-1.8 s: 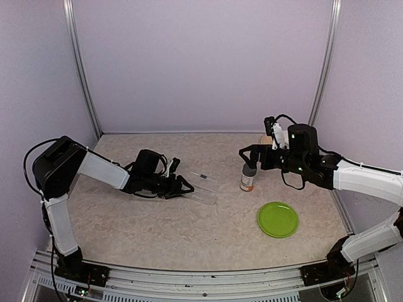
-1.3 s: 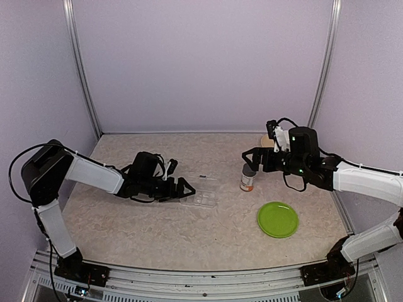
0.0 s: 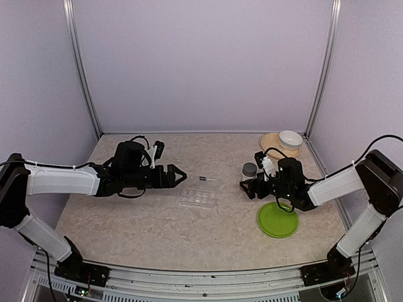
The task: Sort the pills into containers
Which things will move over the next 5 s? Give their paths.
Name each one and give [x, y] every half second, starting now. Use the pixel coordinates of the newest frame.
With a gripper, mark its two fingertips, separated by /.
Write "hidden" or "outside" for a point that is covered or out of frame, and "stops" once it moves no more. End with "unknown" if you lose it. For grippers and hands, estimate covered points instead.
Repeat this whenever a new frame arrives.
pill bottle with white and orange label: [248, 178] [247, 178] [246, 178] [237, 187] [230, 195] [225, 203] [222, 208] [222, 208] [220, 201] [222, 191] [223, 184]
grey bottle cap: [249, 169] [249, 168] [247, 169] [240, 177] [233, 185] [228, 192] [225, 196] [224, 197] [219, 188] [216, 178] [215, 172]
robot's left gripper: [168, 178]/[186, 176] [164, 181]/[182, 179] [163, 179]/[181, 177] [175, 168]/[191, 173] [206, 171]/[214, 192] [220, 181]/[226, 203] [224, 191]/[228, 208] [225, 196]/[227, 206] [218, 184]/[221, 193] [216, 173]/[218, 184] [216, 171]/[217, 182]
robot's right gripper: [240, 183]/[257, 175] [240, 180]/[254, 173] [240, 178]/[249, 173] [230, 180]/[238, 173] [224, 204]/[228, 192] [220, 211]/[222, 198] [218, 214]/[220, 201] [218, 215]/[220, 202] [220, 214]/[224, 187] [223, 205]/[223, 177] [220, 204]/[218, 183]

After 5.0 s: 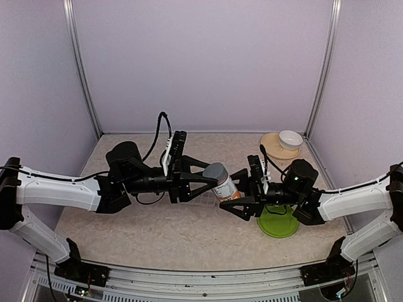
pill bottle with white and orange label: [223, 184] [224, 188] [224, 189] [224, 193] [225, 198] [226, 198] [231, 182] [227, 185] [220, 188] [218, 188] [221, 181]
grey bottle cap: [215, 172] [217, 176] [217, 177] [216, 181] [218, 187] [219, 187] [222, 171] [220, 174] [213, 176] [211, 175] [215, 168]
robot's left gripper: [216, 170]/[217, 181] [217, 173]/[218, 184] [218, 175]/[219, 186] [218, 176]/[219, 196] [220, 178]/[219, 198] [220, 180]/[220, 193] [216, 166]/[227, 171] [208, 151]/[220, 164] [223, 168]/[228, 185] [224, 168]/[229, 188] [220, 164]/[226, 184]
robot's right gripper: [220, 205]/[218, 183] [218, 201]/[216, 184] [217, 201]/[216, 187] [217, 204]/[216, 190] [221, 211]/[218, 197] [221, 209]/[219, 195] [221, 190]/[225, 176] [219, 196]/[222, 182] [211, 200]/[213, 187] [209, 198]/[212, 185] [213, 191]/[217, 178]

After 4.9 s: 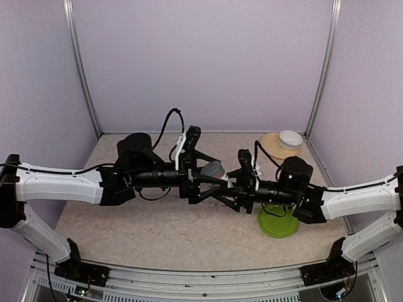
pill bottle with white and orange label: [219, 184] [228, 174] [229, 173] [225, 179] [220, 185] [222, 185] [231, 176] [230, 182] [229, 188] stops
grey bottle cap: [213, 171] [223, 161] [224, 160] [219, 166] [213, 172] [215, 173] [225, 164] [223, 171] [221, 176] stops
robot's left gripper: [222, 164]/[228, 185] [216, 164]/[223, 184] [209, 157]/[216, 177] [224, 168]/[229, 187] [227, 169]/[231, 189] [221, 169]/[225, 190] [215, 170]/[220, 191] [210, 160]/[217, 178] [221, 165]/[225, 184] [223, 171]/[225, 183] [222, 170]/[225, 179]
robot's right gripper: [212, 192]/[215, 179] [220, 185]/[224, 172] [222, 185]/[225, 173] [210, 204]/[210, 191] [208, 200]/[210, 187] [215, 194]/[218, 181] [223, 184]/[227, 172] [223, 192]/[225, 179] [222, 199]/[222, 185] stops

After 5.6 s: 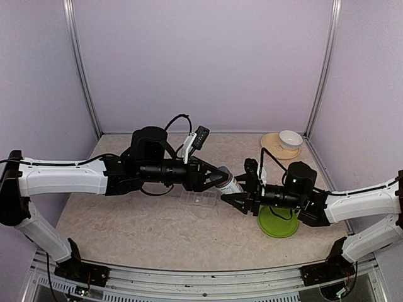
pill bottle with white and orange label: [231, 186] [237, 186] [236, 189] [232, 197] [233, 199] [234, 200] [233, 201] [229, 201] [227, 202] [226, 203] [225, 205]
grey bottle cap: [222, 176] [209, 166] [187, 172] [169, 175] [157, 183] [135, 174] stops
robot's left gripper: [219, 171]/[227, 175] [206, 164]/[216, 164] [185, 170]/[194, 170] [168, 174]/[176, 173] [161, 185]/[171, 184] [160, 192]/[171, 193] [158, 192]/[175, 193] [159, 191]/[178, 192] stops
robot's right gripper: [222, 195]/[227, 181] [226, 192]/[232, 180] [225, 194]/[232, 183] [223, 203]/[229, 192] [223, 205]/[229, 194] [225, 205]/[231, 195] [225, 207]/[231, 197] [221, 206]/[228, 197] [219, 209]/[226, 200] [219, 213]/[226, 204] [218, 213]/[225, 204]

